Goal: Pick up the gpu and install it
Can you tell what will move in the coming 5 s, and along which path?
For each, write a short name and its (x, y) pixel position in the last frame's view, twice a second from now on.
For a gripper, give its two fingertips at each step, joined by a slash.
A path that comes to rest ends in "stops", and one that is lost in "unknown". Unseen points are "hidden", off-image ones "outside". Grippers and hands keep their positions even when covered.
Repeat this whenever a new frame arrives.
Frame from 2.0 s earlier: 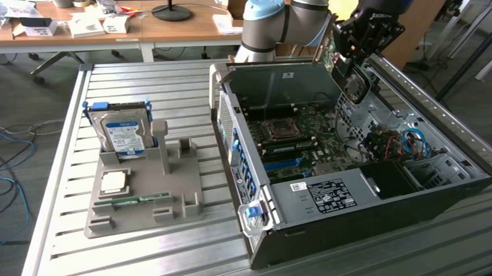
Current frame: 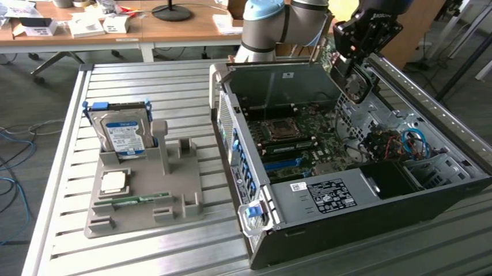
green graphics card with black fan: (343, 71) (342, 71) (340, 71) (339, 71) (338, 71) (337, 71) (336, 71) stops

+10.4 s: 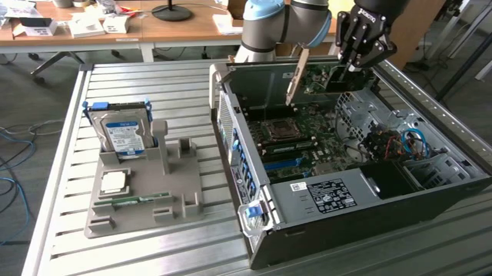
green graphics card with black fan: (331, 77) (330, 78) (330, 78) (328, 80) (327, 83) (325, 85) (324, 88) (322, 90) (320, 93) (319, 95) (317, 98)
gripper: (336, 87)/(340, 92) (335, 87)/(339, 92) (335, 87)/(339, 92) (333, 89)/(337, 95) (332, 92)/(336, 97) (330, 94)/(334, 99) (329, 96)/(333, 102) (327, 99)/(331, 104) (326, 102)/(330, 107) (324, 104)/(328, 110) (322, 106)/(326, 112)

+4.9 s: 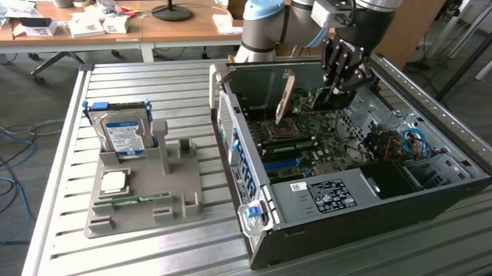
green graphics card with black fan: (317, 97) (317, 99) (316, 100) (315, 102) (313, 105) (312, 107) (311, 109) (309, 111) (308, 113) stops
gripper: (323, 106)/(326, 111) (321, 107)/(325, 113) (321, 108)/(325, 113) (320, 111)/(323, 116) (319, 114)/(322, 119) (318, 116)/(321, 121) (317, 118)/(320, 123) (316, 120)/(319, 125) (314, 122)/(317, 127) stops

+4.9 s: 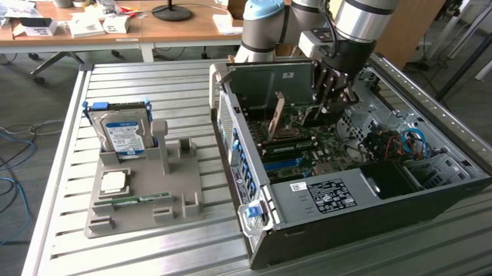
green graphics card with black fan: (307, 115) (307, 116) (308, 118) (308, 121) (308, 123) (305, 126) (299, 129) (297, 130) (296, 131) stops
gripper: (313, 123)/(316, 129) (313, 125)/(316, 130) (314, 127)/(317, 133) (315, 130)/(318, 135) (314, 131)/(318, 137) (313, 133)/(317, 138) (307, 137)/(310, 143) (304, 138)/(308, 144) (304, 139)/(307, 144) stops

